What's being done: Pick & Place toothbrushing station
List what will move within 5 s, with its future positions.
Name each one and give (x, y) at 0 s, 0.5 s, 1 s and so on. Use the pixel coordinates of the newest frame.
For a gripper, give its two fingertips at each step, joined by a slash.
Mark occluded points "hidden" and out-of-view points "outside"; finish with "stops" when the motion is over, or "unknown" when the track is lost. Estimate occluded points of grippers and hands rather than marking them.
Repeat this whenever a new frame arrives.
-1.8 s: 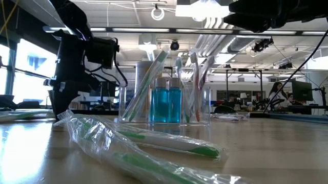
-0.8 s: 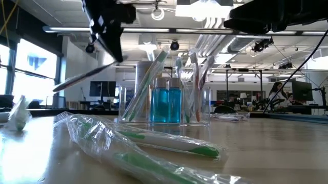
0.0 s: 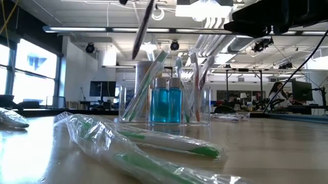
wrapped purple toothbrush: (144, 23) (134, 28) (135, 52) (132, 73) (130, 81) (132, 81) (133, 81) (136, 81) (139, 81) (142, 82) (143, 82)
robot's left gripper: outside outside (133, 23)/(133, 23) (136, 46)/(137, 46) (134, 57)/(136, 53) (141, 51)/(144, 44) (153, 22)/(158, 16) (132, 22)/(137, 14) (127, 31)/(132, 24) (123, 23)/(127, 14) (124, 30)/(128, 21)
robot's right gripper: (232, 17)/(224, 27) (233, 21)/(225, 31) (230, 18)/(223, 29) (231, 18)/(223, 29) (231, 18)/(223, 29) (231, 20)/(223, 30) (226, 32)/(226, 39) (231, 47)/(244, 45) (223, 45)/(235, 44) (229, 28)/(240, 32) (230, 20)/(232, 31)

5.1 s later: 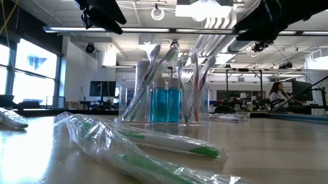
wrapped purple toothbrush: (230, 116) (230, 116) (230, 116) (230, 116) (230, 116) (233, 110) (236, 69) (230, 46) (225, 24) (219, 1) (217, 2)
robot's left gripper: (123, 31)/(127, 22) (124, 30)/(127, 21) (123, 31)/(126, 22) (122, 32)/(125, 23) (122, 32)/(125, 23) (123, 32)/(126, 24) (124, 37)/(128, 30) (141, 9)/outside outside outside outside
robot's right gripper: (233, 29)/(235, 39) (233, 63)/(239, 66) (232, 104)/(243, 103) (229, 119)/(239, 116) (233, 120)/(235, 119) (238, 112)/(238, 112) (238, 71)/(238, 71) (244, 23)/(244, 23) outside outside outside

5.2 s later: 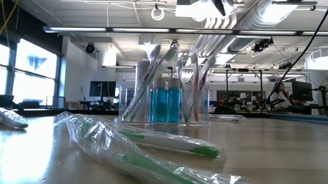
wrapped purple toothbrush: (216, 2) (204, 5) (198, 14) (211, 28) (211, 27) (210, 28) (209, 29) (209, 30) (215, 27) (246, 26) (243, 18)
robot's left gripper: outside outside outside (214, 11)/(214, 10) (213, 12)/(214, 12) (212, 15)/(213, 14) (213, 14)/(214, 12) (211, 16)/(215, 12) (209, 19)/(214, 13) (166, 9)/(171, 1) (133, 5)/outside
robot's right gripper: outside outside/(205, 1) outside outside outside outside outside outside outside outside outside

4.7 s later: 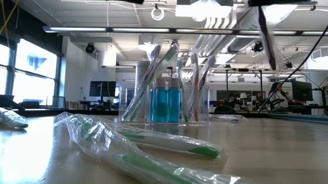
wrapped purple toothbrush: (264, 27) (229, 20) (202, 42) (191, 66) (188, 77) (188, 81) stops
robot's left gripper: (146, 1)/outside (131, 8)/outside (130, 9)/outside (130, 9)/outside (127, 16)/(123, 2) (125, 20)/(119, 6) (123, 23)/(118, 8) (122, 26)/(116, 13) (122, 32)/(116, 20) stops
robot's right gripper: (249, 5)/(248, 5) outside (202, 13)/(202, 14) (185, 45)/(185, 45) (183, 59)/(183, 61) (185, 57)/(185, 63) (194, 50)/(194, 54) (211, 63)/(213, 66) (223, 97)/(230, 99) (225, 105)/(231, 106) (224, 118)/(231, 117)

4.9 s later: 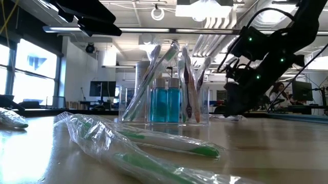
wrapped purple and white toothbrush: (224, 118) (224, 118) (225, 118) (227, 118) (232, 98) (243, 42) (245, 3) (233, 1) (221, 2) (217, 3) (214, 6)
robot's left gripper: (122, 32)/(117, 20) (122, 32)/(116, 20) (121, 33)/(116, 21) (120, 35)/(115, 23) (120, 35)/(115, 23) (126, 24)/(122, 8) outside outside outside outside outside
robot's right gripper: (223, 115)/(230, 115) (224, 123)/(231, 122) (228, 124)/(230, 123) (230, 122)/(231, 121) (234, 100)/(235, 100) (236, 48)/(236, 49) outside outside (221, 4)/(220, 5) (221, 9)/(220, 10) (221, 11)/(220, 11)

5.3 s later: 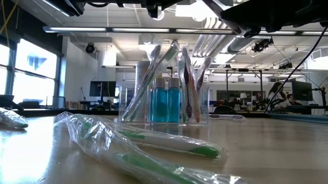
wrapped purple and white toothbrush: (213, 8) (182, 8) (150, 9) (134, 28) (134, 53) (134, 64) (133, 70) (134, 75) (136, 78) stops
robot's left gripper: outside outside outside (140, 22)/(140, 22) (142, 51)/(142, 50) (141, 67)/(141, 65) (143, 67)/(144, 64) (142, 70)/(143, 66) (146, 58)/(149, 53) (108, 53)/(114, 44) (39, 46)/(40, 31)
robot's right gripper: (222, 15)/(220, 17) (228, 20)/(223, 26) outside/(234, 10) outside/(236, 4) outside/(237, 10) outside/(237, 10) outside/(237, 11) outside/(237, 11) outside/(237, 13) (255, 4)/(238, 18) (245, 13)/(232, 26)

